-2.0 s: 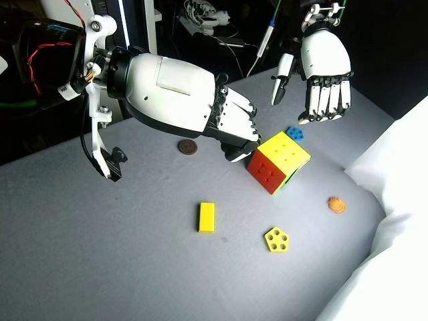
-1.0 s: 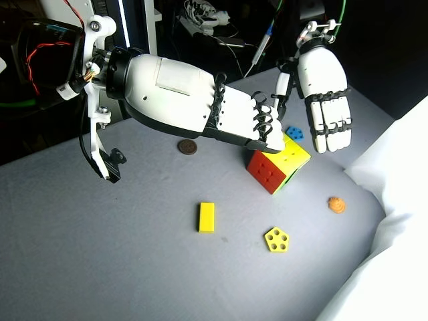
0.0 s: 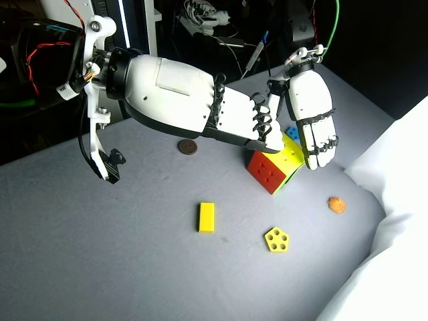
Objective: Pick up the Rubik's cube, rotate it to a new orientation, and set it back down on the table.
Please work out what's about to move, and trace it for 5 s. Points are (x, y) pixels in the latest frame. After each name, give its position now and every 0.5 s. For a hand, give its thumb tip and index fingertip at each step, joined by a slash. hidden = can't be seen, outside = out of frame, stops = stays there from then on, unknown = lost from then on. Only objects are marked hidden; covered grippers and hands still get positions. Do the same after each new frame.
Rubik's cube: (278, 162) (278, 162) (278, 162) (279, 163) (279, 164) (275, 161) (269, 155) (263, 148) (259, 145) stops
left robot hand: (234, 124)/(278, 133) (234, 124)/(278, 133) (234, 124)/(278, 133) (234, 124)/(277, 133) (234, 124)/(277, 133) (233, 126)/(277, 132) (231, 129)/(276, 131) (229, 132)/(276, 130) (226, 131)/(261, 126) (223, 132)/(254, 120) (222, 133)/(255, 119)
right robot hand: (269, 134)/(312, 169) (266, 137)/(309, 174) (264, 141)/(306, 180) (265, 142)/(309, 182) (266, 142)/(309, 183) (262, 138)/(306, 180) (255, 131)/(301, 174) (248, 124)/(296, 169) (244, 122)/(292, 166) stops

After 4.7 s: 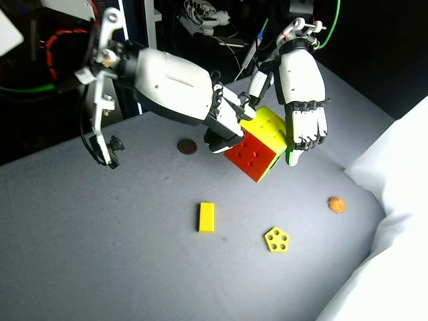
Rubik's cube: (258, 144) (260, 144) (261, 144) (264, 143) (267, 143) (271, 143) (276, 144) (276, 144) (277, 145) (277, 145) (272, 144)
left robot hand: (221, 132)/(253, 118) (223, 134)/(255, 120) (224, 136)/(256, 123) (223, 139)/(250, 128) (222, 142)/(245, 132) (225, 145)/(247, 135) (229, 148)/(251, 137) (231, 150)/(251, 140) (232, 151)/(252, 142) (232, 150)/(251, 141) (228, 139)/(253, 127)
right robot hand: (243, 120)/(292, 165) (244, 121)/(294, 165) (245, 121)/(296, 165) (247, 123)/(299, 165) (249, 125)/(302, 165) (253, 126)/(306, 165) (257, 127)/(312, 165) (257, 127)/(313, 165) (257, 126)/(314, 165) (256, 126)/(314, 164) (252, 125)/(309, 164)

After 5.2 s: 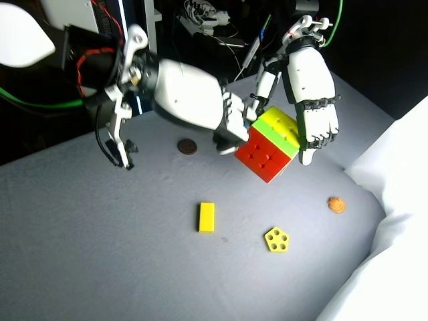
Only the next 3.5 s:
Rubik's cube: (269, 144) (267, 144) (257, 147) (254, 151) (252, 153) stops
left robot hand: (227, 132)/(255, 118) (245, 96)/(275, 79) (249, 88)/(290, 90) (248, 99)/(294, 107) (245, 108)/(293, 119) (244, 109)/(293, 120) (244, 108)/(297, 122) (244, 110)/(284, 121)
right robot hand: (250, 124)/(306, 164) (249, 124)/(303, 165) (240, 128)/(287, 167) (238, 133)/(278, 172) (236, 136)/(274, 174) (226, 133)/(274, 175) (239, 117)/(293, 162) (247, 98)/(288, 145)

